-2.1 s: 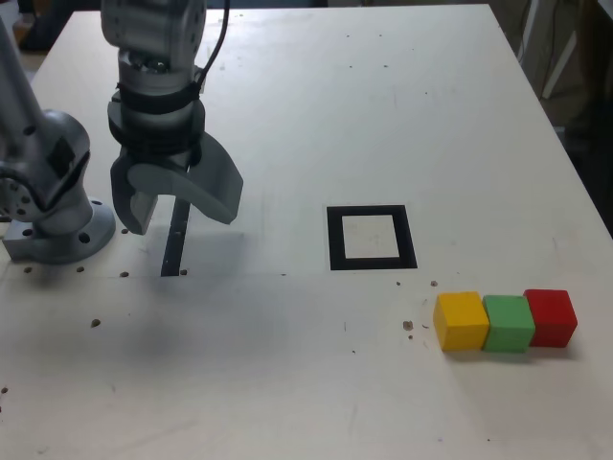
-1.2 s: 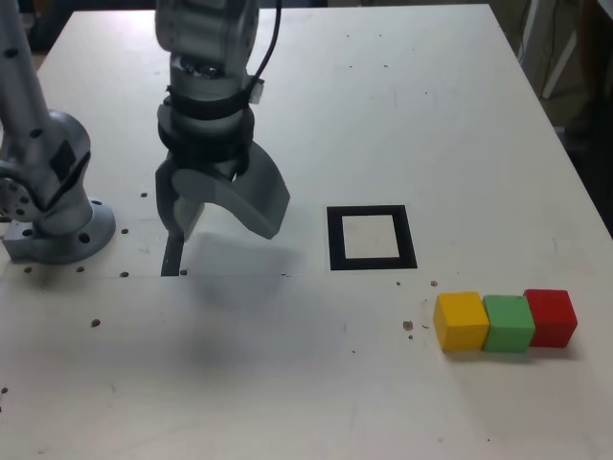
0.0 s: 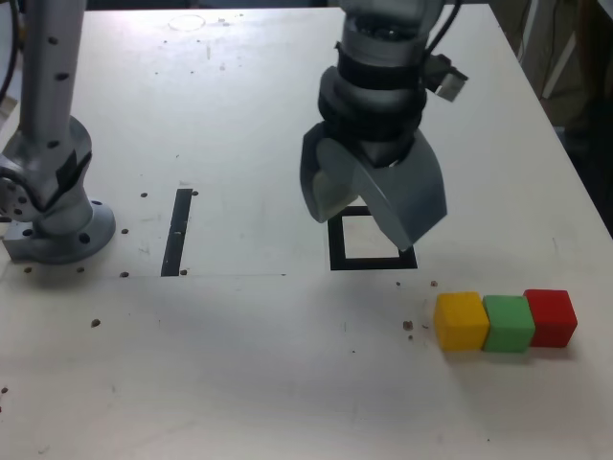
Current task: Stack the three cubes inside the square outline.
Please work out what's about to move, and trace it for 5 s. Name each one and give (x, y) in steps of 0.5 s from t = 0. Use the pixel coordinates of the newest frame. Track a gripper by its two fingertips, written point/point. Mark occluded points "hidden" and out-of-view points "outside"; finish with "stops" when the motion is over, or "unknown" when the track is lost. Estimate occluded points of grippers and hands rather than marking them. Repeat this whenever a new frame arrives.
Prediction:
red cube: (550, 318) (550, 318) (550, 318) (550, 318) (550, 319) (551, 322) (555, 326) (553, 320) (528, 280) (443, 226) (380, 210)
gripper: (407, 268)/(334, 214) (478, 300)/(411, 234) (543, 319)/(482, 243) (593, 341)/(536, 260) (594, 371)/(547, 286) (588, 378)/(555, 303) (578, 359)/(560, 314) (581, 356)/(563, 312) (571, 313)/(545, 271) (471, 234)/(440, 202) (404, 224)/(370, 199)

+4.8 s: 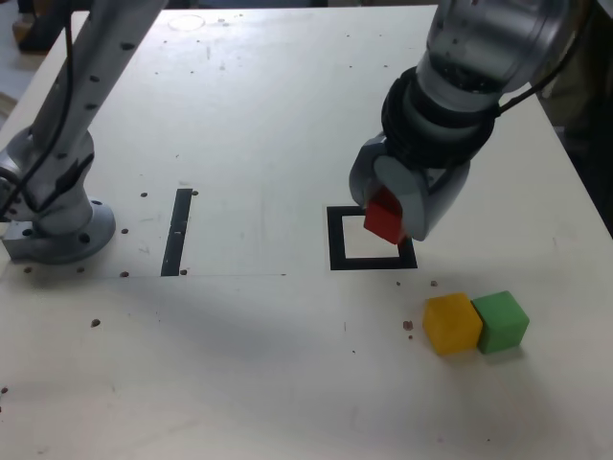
red cube: (389, 216) (363, 199) (357, 196) (361, 216) (361, 221) (365, 229) stops
gripper: (420, 227)/(387, 201) (389, 211)/(351, 192) (379, 207)/(342, 192) (381, 225)/(344, 212) (381, 231)/(346, 219) (419, 240)/(342, 214) (402, 216)/(327, 187) (457, 193)/(378, 153) (477, 234)/(410, 171) (459, 302)/(406, 220) (458, 348)/(405, 261)

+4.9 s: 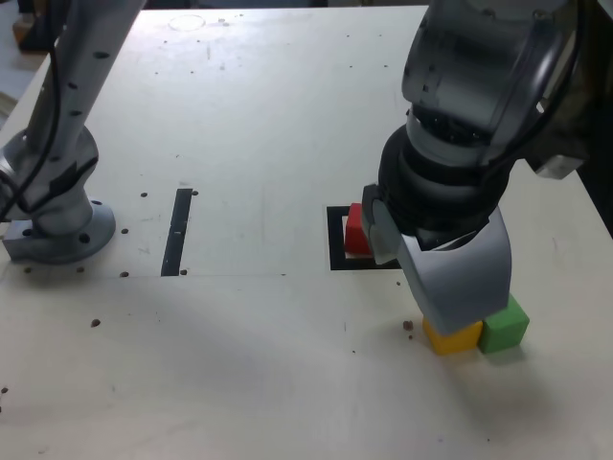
yellow cube: (452, 323) hidden hidden hidden hidden hidden hidden (344, 183) (351, 188) (360, 194) (367, 199)
gripper: (457, 342)/(404, 255) (459, 367)/(406, 282) (449, 382)/(403, 300) (442, 372)/(410, 314) (430, 353)/(413, 322) (414, 318)/(396, 287) (361, 218)/(334, 198) (353, 215)/(322, 201) (355, 224)/(325, 211) (366, 232)/(336, 219) (384, 241)/(343, 223)

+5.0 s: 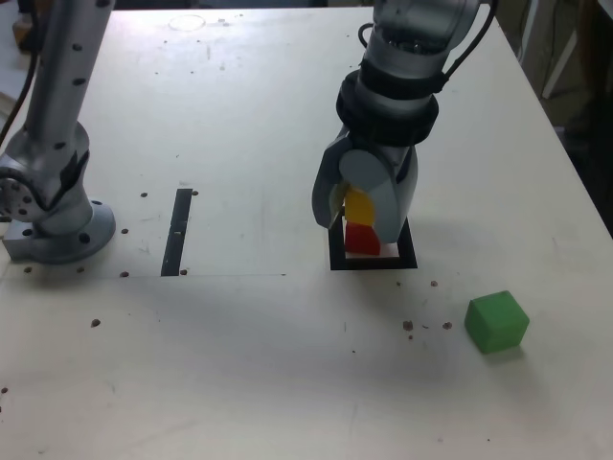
green cube: (497, 322) (497, 322) (497, 322) (497, 322) (497, 322) (497, 322) (497, 322) (497, 322) (496, 324) (484, 286) (444, 222)
gripper: (384, 241)/(343, 223) (419, 255)/(336, 218) (406, 212)/(324, 175) (455, 188)/(376, 138) (502, 254)/(435, 186) (517, 326)/(457, 247) (525, 373)/(469, 291) (497, 353)/(476, 319) (490, 349)/(474, 322) (489, 347)/(473, 320) (456, 247)/(435, 224)

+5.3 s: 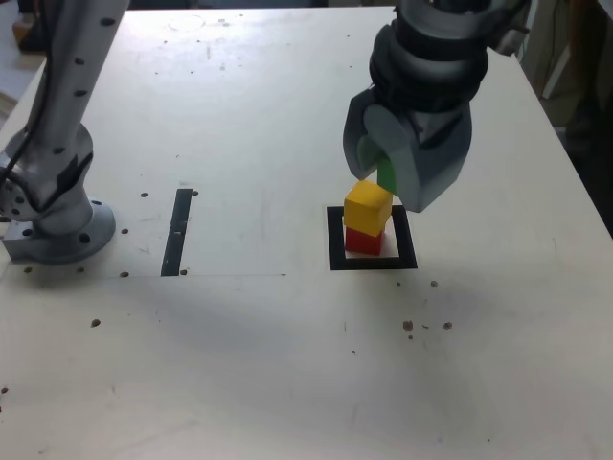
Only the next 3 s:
green cube: (402, 169) (365, 161) (363, 168) (366, 175) stops
gripper: (408, 198)/(385, 179) (368, 186)/(344, 170) (364, 195)/(340, 179) (411, 221)/(343, 177) (418, 222)/(341, 171) (358, 178)/(277, 131) (259, 178)/(175, 141)

